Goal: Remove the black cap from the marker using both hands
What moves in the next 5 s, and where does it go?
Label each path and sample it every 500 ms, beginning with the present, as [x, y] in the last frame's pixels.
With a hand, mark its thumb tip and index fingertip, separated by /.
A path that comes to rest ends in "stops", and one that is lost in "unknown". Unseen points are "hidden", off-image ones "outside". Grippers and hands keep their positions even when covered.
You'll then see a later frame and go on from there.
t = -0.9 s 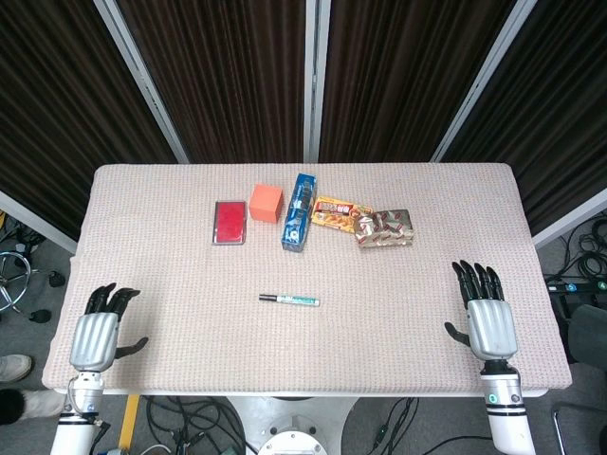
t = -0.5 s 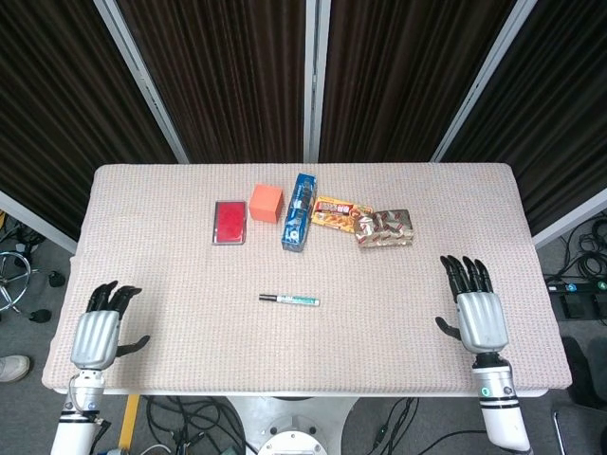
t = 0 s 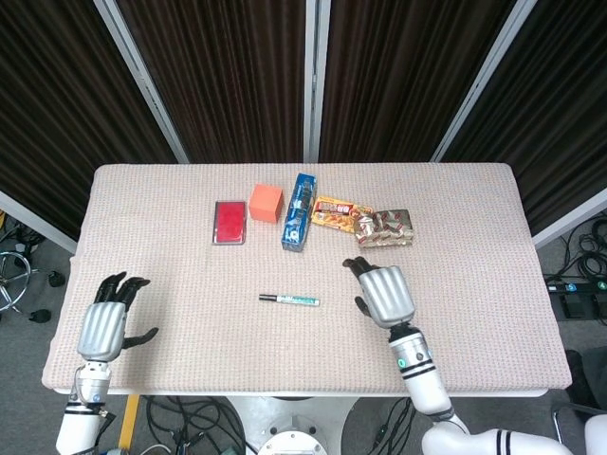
white and green marker: [296, 300] [296, 300] [296, 300] [296, 300] [296, 301] [295, 302] [298, 295] [300, 272] [298, 267] [293, 265] [289, 265]
black marker cap: [267, 298] [267, 298] [267, 298] [267, 298] [267, 299] [267, 303] [269, 297] [271, 273] [268, 267] [263, 266] [259, 266]
left robot hand: [157, 329]/[150, 282] [156, 328]/[150, 281] [156, 330]/[149, 283] [156, 332]/[149, 285] [155, 332]/[148, 286] [156, 332]/[149, 286] [159, 329]/[153, 283] [201, 297]/[199, 257] [247, 282]/[245, 252] [258, 277]/[256, 253] [260, 275]/[258, 256]
right robot hand: [357, 298]/[343, 264] [306, 304]/[299, 279] [303, 304]/[297, 280] [300, 304]/[295, 283] [298, 304]/[294, 289] [297, 304]/[293, 293] [300, 297]/[296, 285] [305, 276]/[300, 261] [302, 270]/[298, 256] [297, 270]/[293, 255] [294, 269]/[289, 255]

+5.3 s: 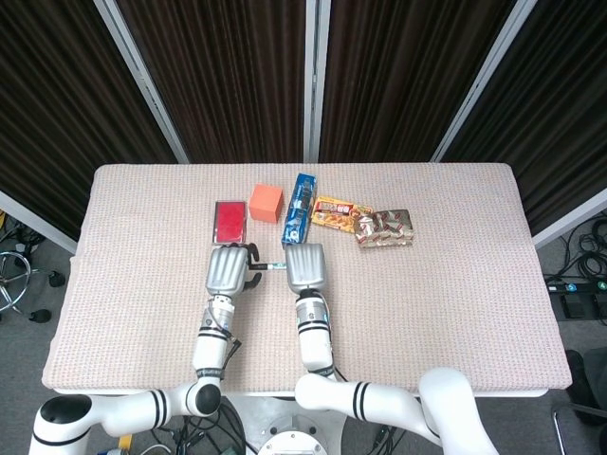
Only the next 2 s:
white and green marker: [288, 265] [291, 265] [300, 267] [319, 275] [325, 280]
black marker cap: [258, 266] [259, 267] [254, 270] [243, 280] [241, 285]
left robot hand: [260, 274]/[257, 260] [260, 270]/[258, 263] [255, 273]/[252, 266] [248, 284]/[245, 266] [222, 288]/[217, 255]
right robot hand: [293, 269]/[288, 255] [295, 269]/[290, 255] [307, 270]/[302, 253] [326, 276]/[321, 251] [355, 284]/[351, 240]

